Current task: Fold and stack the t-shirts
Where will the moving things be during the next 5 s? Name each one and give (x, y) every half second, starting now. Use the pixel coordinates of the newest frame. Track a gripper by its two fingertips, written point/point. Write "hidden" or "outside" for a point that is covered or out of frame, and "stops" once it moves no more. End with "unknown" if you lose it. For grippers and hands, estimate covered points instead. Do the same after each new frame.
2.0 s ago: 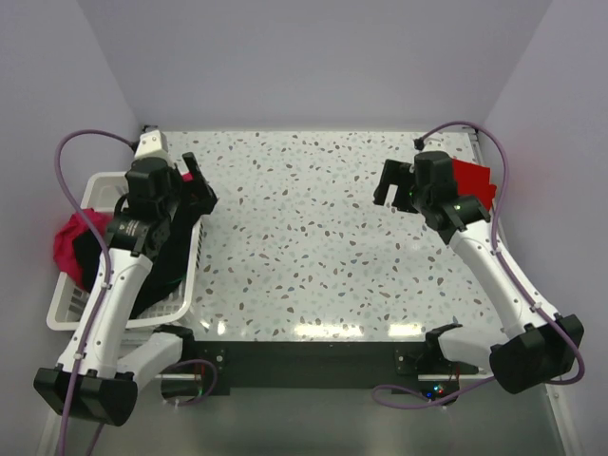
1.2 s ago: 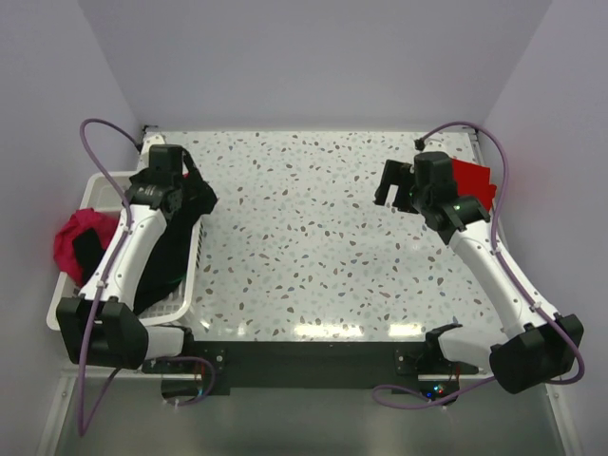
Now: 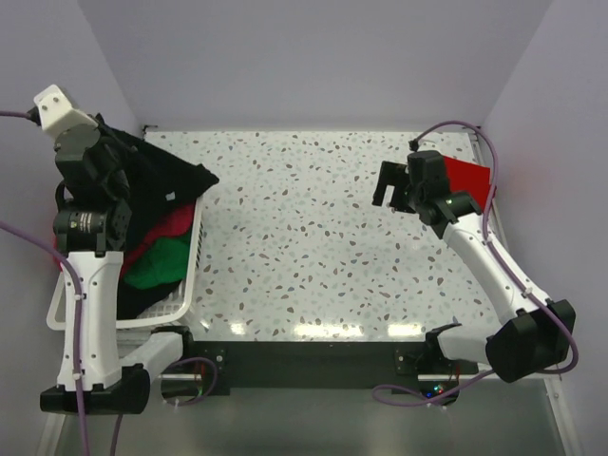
black t-shirt: (143, 180) (197, 91) (319, 194) (331, 228) (331, 228) (331, 228) (331, 228) (330, 224) (332, 195) (346, 166) (343, 182)
robot's left gripper: (107, 132)/(107, 132) (162, 6)/(162, 6) (272, 99)/(284, 95) (255, 219)/(275, 210) (302, 224)/(322, 224) (308, 229)/(328, 231) (318, 232)/(332, 233) (319, 235)/(320, 235) (275, 169)/(276, 169) (253, 136)/(254, 136) (254, 119)/(256, 119)
robot's right gripper: (375, 195)/(408, 200) (376, 194)/(409, 200) (383, 192)/(416, 199) (378, 205)/(410, 211) (388, 229)/(416, 240) (389, 236)/(410, 245) (386, 239)/(402, 245) (389, 235)/(389, 235) (405, 162)/(405, 162) (441, 122)/(441, 122) (450, 101)/(450, 101)

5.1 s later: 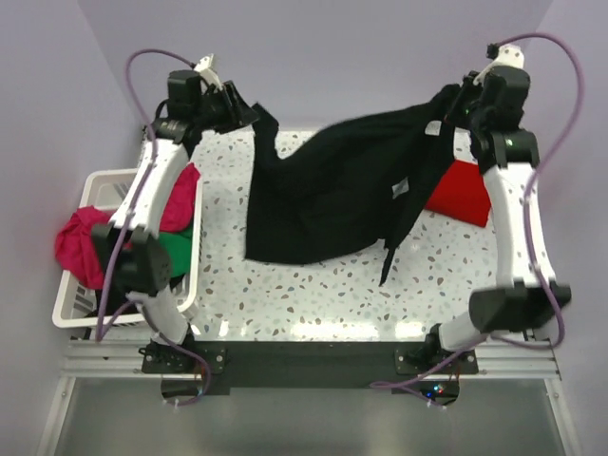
black t-shirt: (342, 186) (337, 209) (337, 209) (337, 209) (337, 209) (337, 207) (333, 198) (333, 196) stops
robot's left gripper: (246, 119)/(258, 115) (260, 193)/(279, 191) (259, 265)/(277, 267) (258, 287)/(277, 289) (264, 294)/(276, 295) (270, 293)/(270, 293) (248, 237)/(248, 237) (249, 237)/(249, 237) (247, 241)/(247, 241) (247, 240)/(247, 240) (242, 240)/(242, 240)
robot's right gripper: (450, 103)/(453, 104) (409, 161)/(437, 171) (403, 179)/(429, 189) (401, 191)/(427, 201) (402, 193)/(428, 203) (401, 204)/(427, 214) (396, 252)/(419, 261) (366, 267)/(384, 267) (355, 266)/(369, 265) (363, 264)/(364, 264) (370, 244)/(370, 244)

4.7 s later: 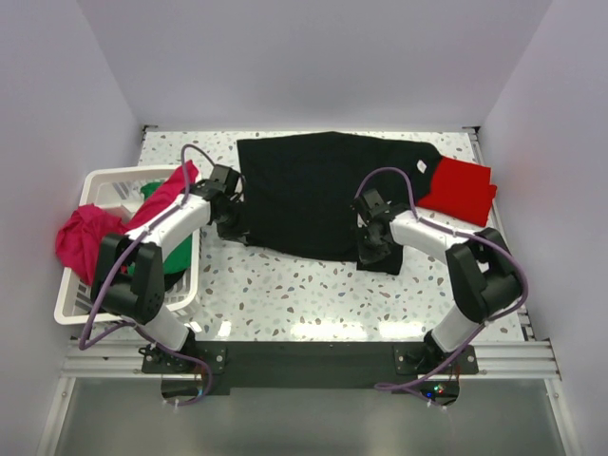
black t-shirt: (333, 196) (328, 192) (333, 194) (333, 196) (333, 195) (335, 184) (344, 145) (357, 144) (346, 170) (361, 97) (352, 116)
robot's left gripper: (246, 241)/(246, 241) (233, 238)/(233, 238) (228, 238)/(228, 238) (226, 237)/(226, 237) (228, 233)/(228, 233) (234, 210)/(234, 210) (230, 109)/(230, 109) (158, 47)/(158, 47) (233, 80)/(233, 80) (193, 44)/(193, 44) (111, 54)/(111, 54)
robot's right gripper: (364, 263)/(364, 263) (409, 231)/(409, 231) (433, 273)/(434, 273) (421, 274)/(441, 287) (422, 284)/(428, 288) (431, 241)/(431, 241) (476, 120)/(476, 120) (561, 46)/(561, 46) (476, 59)/(476, 59) (525, 4)/(525, 4) outside

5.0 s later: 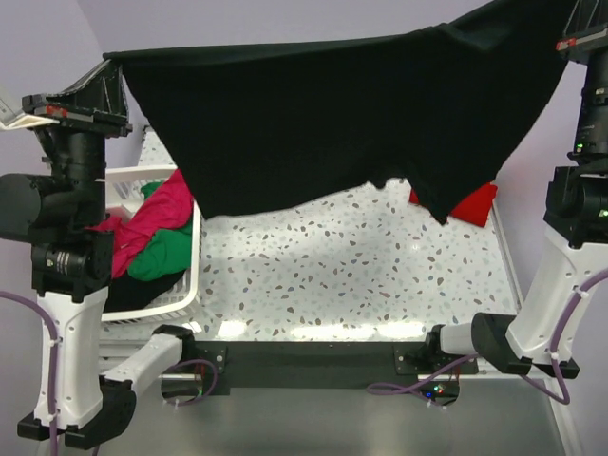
black t-shirt: (351, 116) (355, 176) (333, 221) (333, 221) (333, 221) (333, 220) (346, 209) stops
robot's left gripper: (111, 54)/(111, 54) (210, 83)/(211, 82) (247, 127)/(269, 121) (262, 190)/(284, 184) (256, 212)/(280, 206) (259, 209)/(282, 204) (278, 187)/(300, 184) (254, 180)/(279, 176) (225, 221)/(240, 218) (221, 239)/(230, 237) (220, 239)/(230, 236)
robot's right gripper: outside (474, 11)/(475, 12) (400, 132)/(422, 146) (376, 142)/(403, 149) (374, 209)/(401, 219) (382, 219)/(408, 232) (397, 204)/(421, 220) (403, 199)/(428, 214) stops

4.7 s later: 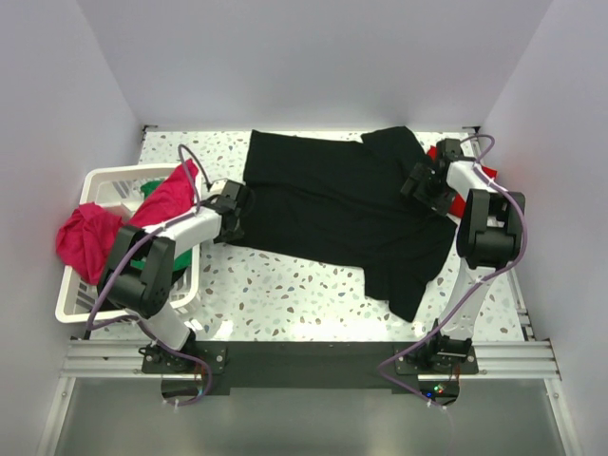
robot's left gripper: (221, 238)/(230, 235) (223, 237)/(232, 234) (233, 236)/(233, 236) (233, 239)/(233, 239) (228, 244)/(228, 244) (228, 242)/(228, 242) (229, 241)/(229, 241) (228, 240)/(228, 240) (229, 240)/(229, 240) (229, 239)/(229, 239) (222, 233)/(222, 233)
robot's right gripper: (402, 201)/(427, 216) (402, 201)/(427, 216) (402, 198)/(427, 213) (391, 258)/(419, 269) (407, 311)/(423, 319) (402, 310)/(417, 318) (406, 314)/(421, 323) (408, 315)/(418, 321) (413, 315)/(413, 315) (406, 299)/(406, 299) (409, 296)/(409, 296)

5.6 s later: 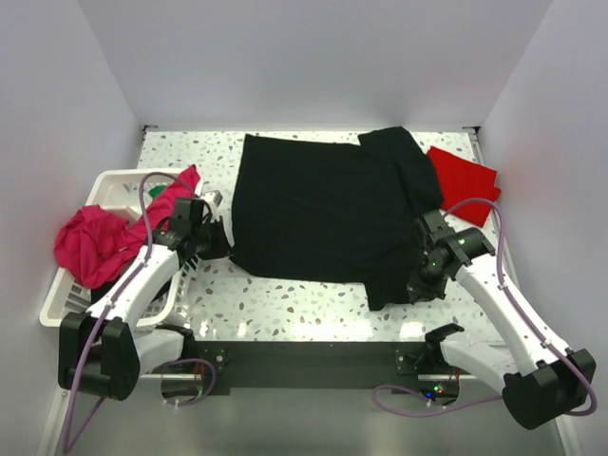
black t-shirt: (338, 214) (338, 214) (338, 215) (338, 216) (338, 218) (335, 219) (334, 218) (334, 209) (334, 200) stops
robot's left gripper: (232, 252)/(232, 252) (240, 261)/(240, 261) (242, 266)/(242, 266) (242, 261)/(242, 261) (240, 261)/(240, 261) (228, 263)/(228, 263) (231, 249)/(231, 249) (224, 236)/(224, 236) (226, 221)/(226, 221) (228, 210)/(228, 210) (231, 204)/(251, 198)
robot's right gripper: (412, 299)/(412, 299) (412, 304)/(412, 304) (412, 304)/(412, 304) (413, 302)/(413, 302) (411, 298)/(411, 298) (404, 300)/(404, 300) (407, 270)/(407, 270) (413, 222)/(413, 222) (417, 183)/(417, 183) (417, 179)/(417, 179) (417, 177)/(440, 188)

